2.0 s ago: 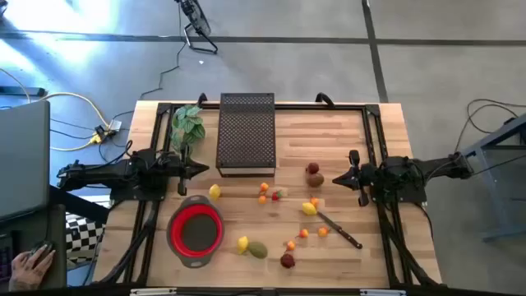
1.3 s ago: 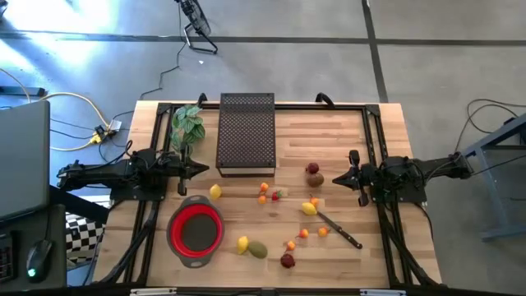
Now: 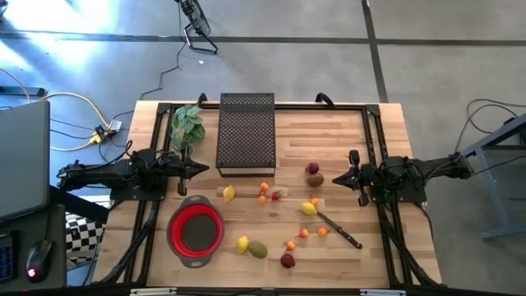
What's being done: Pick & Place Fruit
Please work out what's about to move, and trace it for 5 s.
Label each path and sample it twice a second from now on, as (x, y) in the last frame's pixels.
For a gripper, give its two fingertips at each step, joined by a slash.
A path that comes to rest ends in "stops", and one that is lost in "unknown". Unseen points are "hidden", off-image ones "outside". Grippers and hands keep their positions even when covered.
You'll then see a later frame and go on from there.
yellow lemon: (228, 193) (226, 193) (224, 192) (219, 192) (216, 192) (219, 192) (224, 193) (224, 193) (222, 191) stops

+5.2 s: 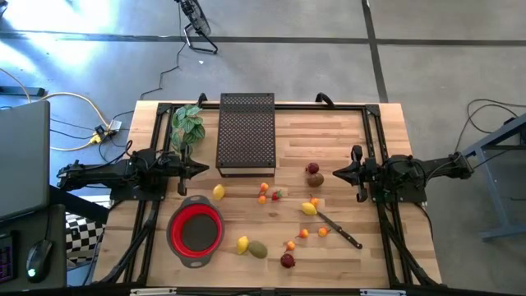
robot's left gripper: (209, 169)/(209, 169) (209, 169)/(209, 169) (209, 169)/(209, 169) (209, 169)/(209, 169) (208, 172)/(208, 172) (208, 166)/(208, 166) (217, 186)/(217, 186) (191, 197)/(191, 197) (181, 200)/(182, 202) (178, 196)/(185, 205) (178, 205)/(184, 214)
robot's right gripper: (333, 173)/(333, 173) (333, 172)/(333, 172) (330, 166)/(330, 166) (324, 162)/(324, 162) (317, 164)/(317, 164) (315, 161)/(315, 161) (315, 154)/(315, 154) stops

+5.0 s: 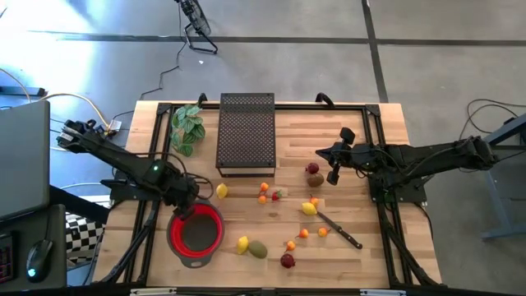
red and grey colander: (196, 231) (195, 231) (194, 232) (194, 236) (201, 219) (207, 190) (212, 161) (221, 140) (229, 131) (240, 127) (246, 127)
robot's left gripper: (178, 205)/(184, 214) (176, 209)/(182, 216) (177, 216)/(177, 216) (180, 218)/(180, 219) (185, 199)/(185, 199) (192, 151)/(192, 152) (192, 150)/(192, 150) (198, 137)/(198, 137) (206, 125)/(207, 126) (213, 123)/(214, 124) (221, 126)/(222, 126)
robot's right gripper: (315, 152)/(315, 152) (315, 152)/(315, 152) (315, 152)/(315, 152) (315, 152)/(315, 152) (314, 151)/(314, 151) (310, 143)/(310, 143) (307, 144)/(307, 144) (289, 135)/(289, 135) (272, 141)/(273, 139) (267, 147)/(275, 133) (268, 136)/(275, 126)

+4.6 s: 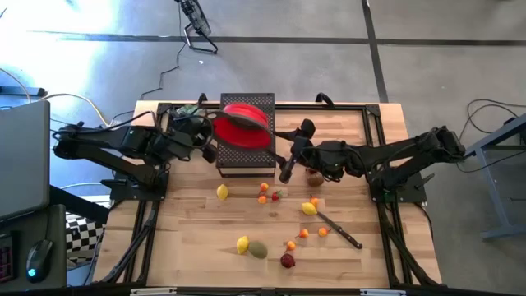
red and grey colander: (241, 127) (247, 127) (249, 125) (251, 124) (252, 124) (252, 127) (253, 126) (249, 120) (246, 114) (253, 115) (252, 132)
robot's left gripper: (215, 125)/(216, 125) (220, 124)/(221, 124) (223, 123)/(224, 124) (227, 123)/(231, 126) (229, 123)/(232, 126) (226, 119)/(235, 131) (202, 110)/(207, 123) (199, 118)/(204, 131) (201, 124)/(205, 137) (201, 124)/(205, 137) (205, 126)/(209, 139)
robot's right gripper: (266, 148)/(274, 133) (269, 135)/(275, 127) (275, 125)/(277, 124) (279, 121)/(279, 120) (279, 121)/(279, 120) (278, 122)/(279, 121) (280, 118)/(281, 118) (274, 101)/(275, 101) (266, 95)/(267, 94) (275, 101)/(275, 101) (270, 118)/(271, 118)

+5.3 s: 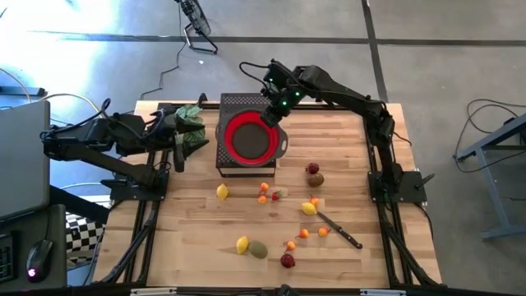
robot's left gripper: (205, 126)/(209, 139) (205, 126)/(209, 139) (205, 126)/(209, 139) (205, 126)/(209, 139) (205, 126)/(209, 139) (214, 139)/(215, 140) (218, 161)/(218, 161) (215, 164)/(215, 164) (217, 168)/(217, 168) (218, 171)/(218, 171) (227, 182)/(227, 182)
robot's right gripper: (268, 121)/(268, 120) (264, 122)/(265, 122) (261, 116)/(265, 112) (266, 108)/(269, 101) (276, 114)/(277, 112) (277, 139)/(277, 139) (294, 139)/(294, 139) (314, 141)/(314, 141) (308, 156)/(308, 156) (308, 152)/(308, 152) (308, 152)/(308, 152)

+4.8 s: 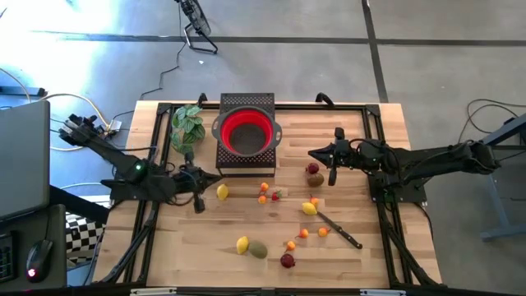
robot's left gripper: (223, 178)/(223, 178) (236, 180)/(236, 180) (241, 168)/(241, 168) (242, 165)/(242, 165) (242, 165)/(242, 165) (246, 163)/(246, 163) (245, 154)/(245, 154) (246, 150)/(246, 150) (246, 148)/(246, 148) (249, 151)/(249, 151) (254, 162)/(254, 162)

